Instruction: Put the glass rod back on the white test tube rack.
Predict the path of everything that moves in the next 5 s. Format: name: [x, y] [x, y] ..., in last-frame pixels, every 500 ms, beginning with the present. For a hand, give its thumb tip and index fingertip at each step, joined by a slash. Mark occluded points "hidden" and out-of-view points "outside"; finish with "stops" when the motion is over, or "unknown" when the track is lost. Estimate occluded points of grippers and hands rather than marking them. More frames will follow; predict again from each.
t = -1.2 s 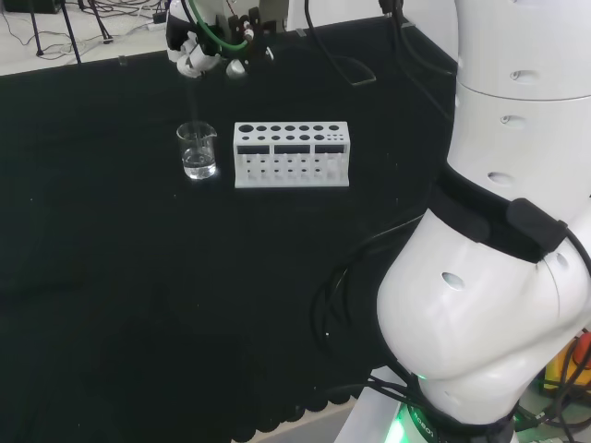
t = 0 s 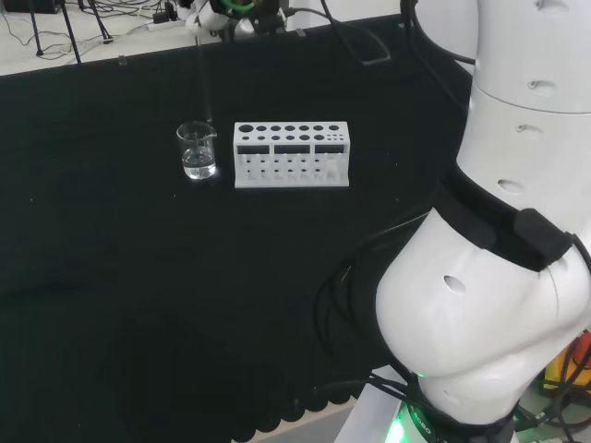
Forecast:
clear glass rod: [202, 66] [244, 60] [287, 53] [313, 51] [314, 55] [316, 59] [318, 65] [317, 71] [319, 77] [330, 72] [327, 72]
five-fingered robot hand: [197, 28]/[192, 18] [241, 20]/[236, 12] [285, 12]/[281, 5] [313, 10]/[308, 3] [314, 17]/[310, 9] [316, 24]/[312, 15] [318, 31]/[313, 22] [317, 40]/[312, 30] [321, 52]/[316, 40] [329, 44]/[323, 33] [326, 44]/[320, 33]

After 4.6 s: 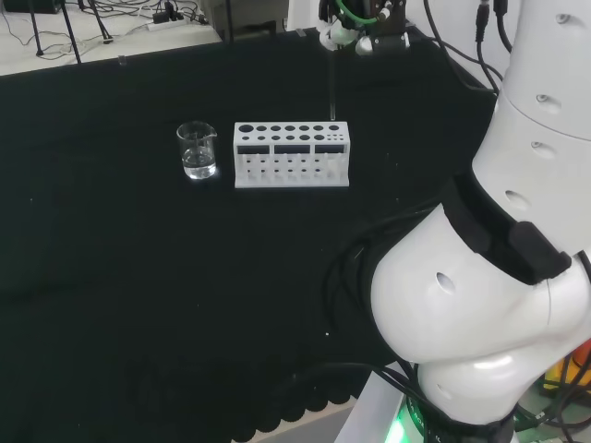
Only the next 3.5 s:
clear glass rod: [331, 70] [326, 72] [321, 75] [320, 81] [319, 87] [316, 98] [315, 109] [318, 114]
five-fingered robot hand: [330, 42]/[324, 31] [325, 45]/[319, 33] [320, 48]/[315, 36] [319, 54]/[313, 43] [318, 61]/[312, 49] [315, 74]/[309, 62] [313, 87]/[307, 75] [318, 94]/[311, 82]

